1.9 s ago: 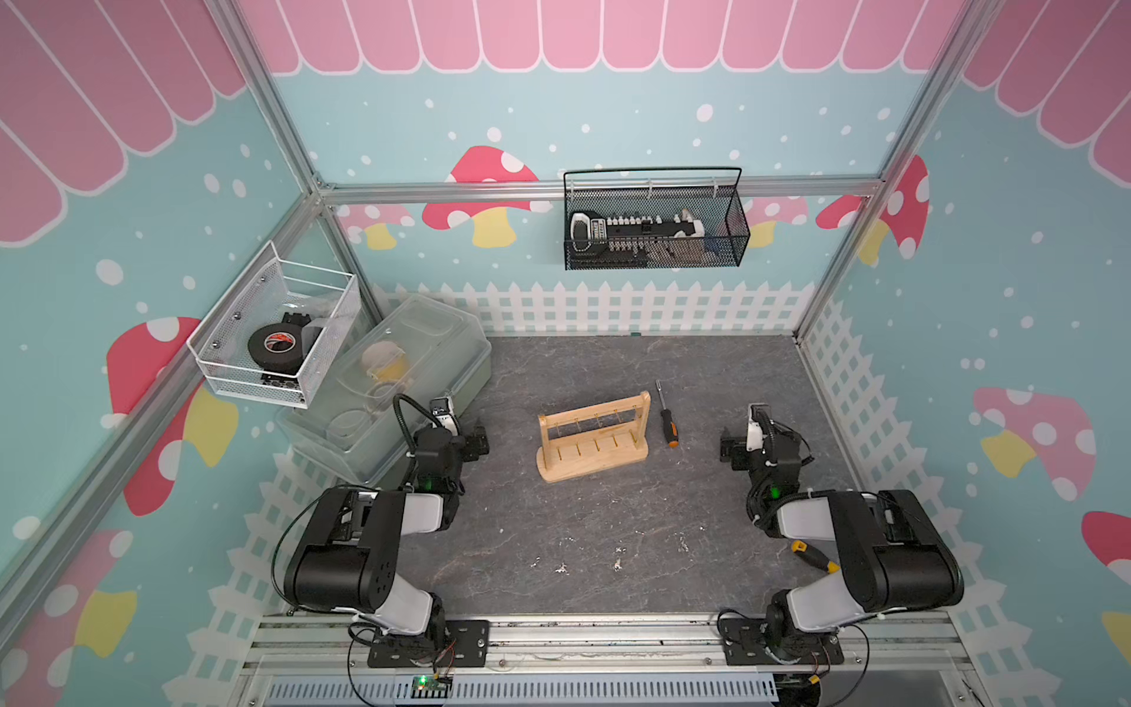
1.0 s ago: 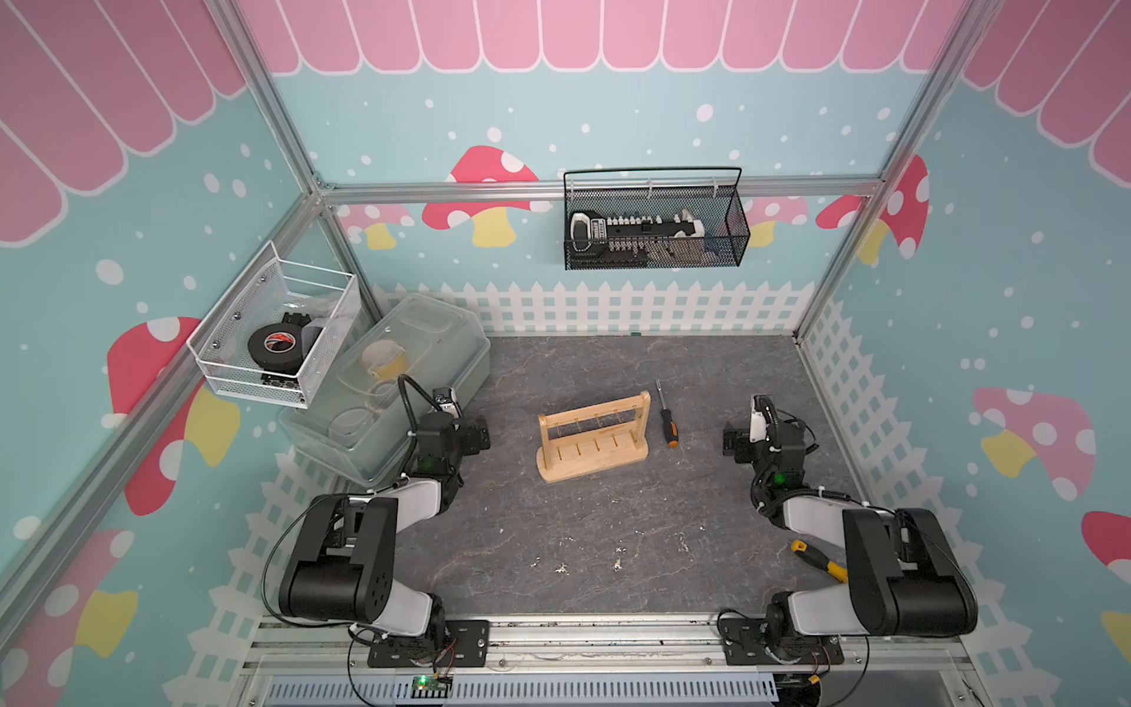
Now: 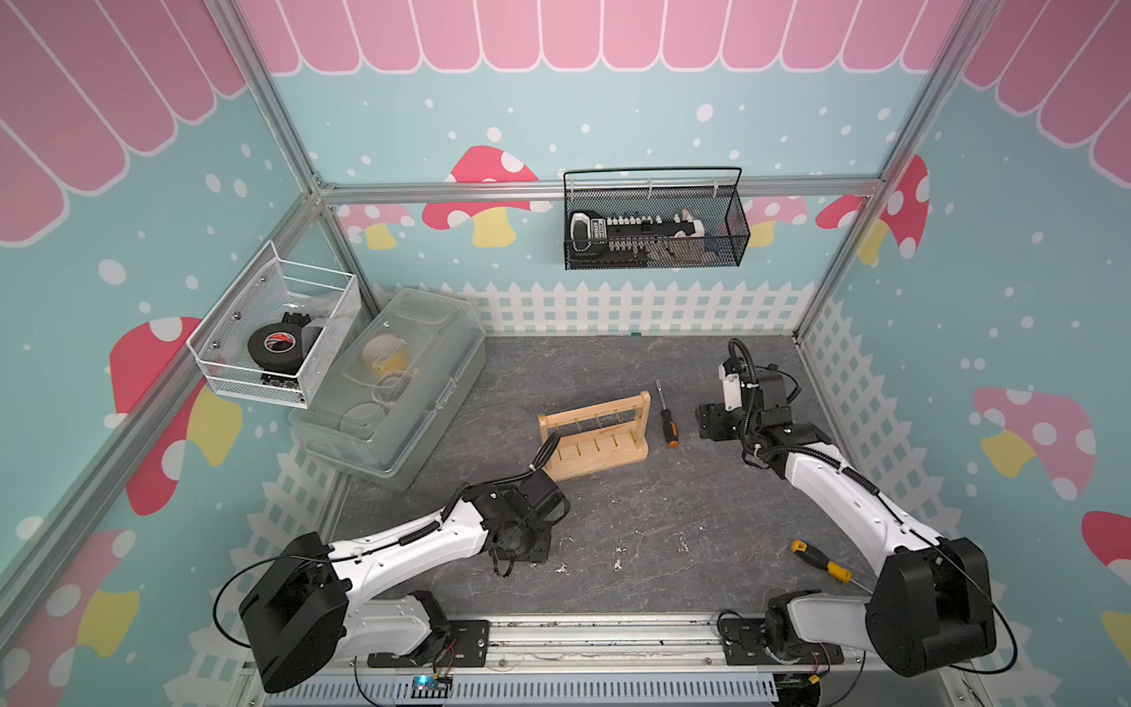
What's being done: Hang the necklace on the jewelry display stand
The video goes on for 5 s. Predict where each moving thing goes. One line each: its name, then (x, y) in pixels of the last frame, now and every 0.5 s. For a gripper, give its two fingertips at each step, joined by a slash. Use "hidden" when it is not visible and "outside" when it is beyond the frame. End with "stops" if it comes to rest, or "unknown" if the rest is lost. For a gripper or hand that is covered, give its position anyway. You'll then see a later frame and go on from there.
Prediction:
robot's left gripper: (523, 549)/(543, 550) (529, 558)/(544, 559) (533, 560)/(542, 561) (539, 561)/(540, 562) (542, 560)/(542, 561) (548, 541)/(549, 541) (562, 496)/(563, 496) (545, 538)/(559, 541) (564, 543)/(575, 545) stops
robot's right gripper: (697, 413)/(734, 410) (698, 416)/(733, 413) (703, 412)/(739, 409) (705, 410)/(742, 407) (695, 414)/(731, 410) (662, 432)/(692, 420) (625, 479)/(644, 455) (645, 450)/(669, 437) stops

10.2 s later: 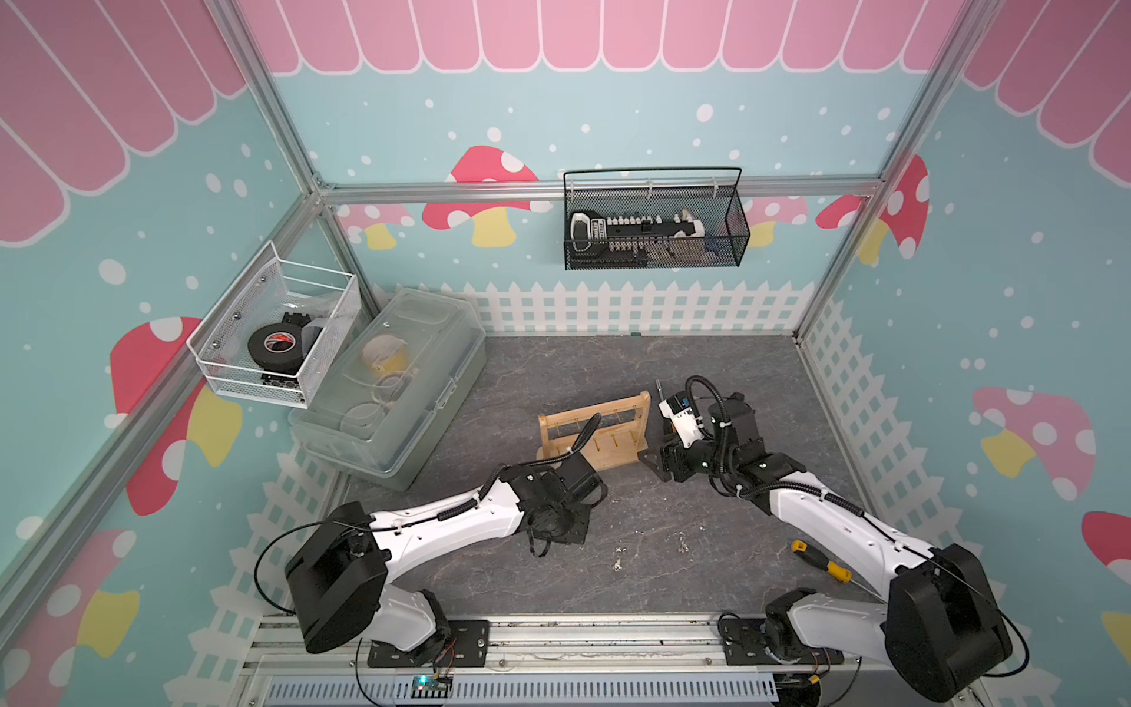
thin metal necklace: (578, 544) (579, 523) (583, 498) (584, 482) (583, 479) (581, 477) (578, 475) (576, 474) (573, 474) (563, 471) (561, 470)
robot's left gripper: (572, 530)/(572, 531) (571, 504)/(572, 504) (577, 464)/(578, 464) (582, 454)/(583, 454) (584, 452)/(585, 452) (582, 450)/(583, 450) (579, 447)/(580, 447) (576, 448)/(577, 448) (563, 440)/(582, 441) (525, 457)/(552, 456) (526, 445)/(553, 443)
robot's right gripper: (639, 454)/(662, 441) (631, 463)/(651, 448) (615, 478)/(629, 456) (591, 476)/(601, 444) (574, 477)/(579, 452) (573, 468)/(575, 458) (571, 467)/(572, 463) (570, 462)/(570, 461) (565, 463)/(565, 462) stops

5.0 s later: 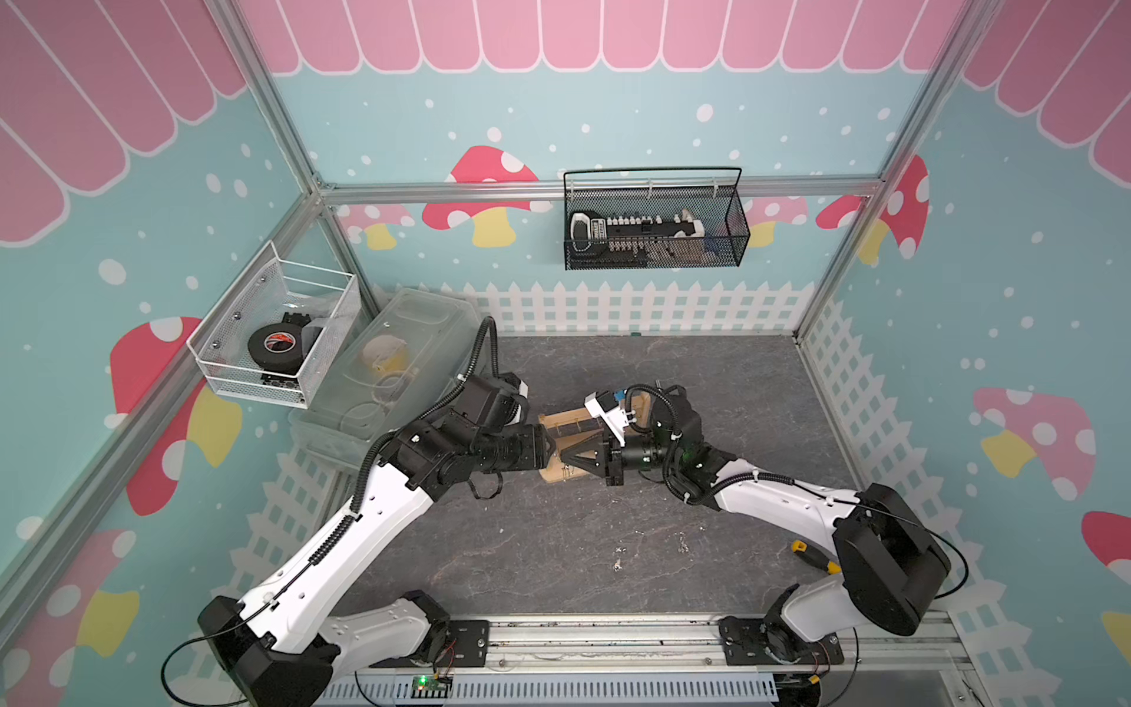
robot's left gripper: (527, 447)/(554, 446) (537, 411)/(564, 409) (530, 451)/(550, 450) (536, 455)/(556, 455) (555, 457)/(571, 460) (557, 458)/(572, 462) (561, 462)/(576, 467) (558, 458)/(574, 462) stops

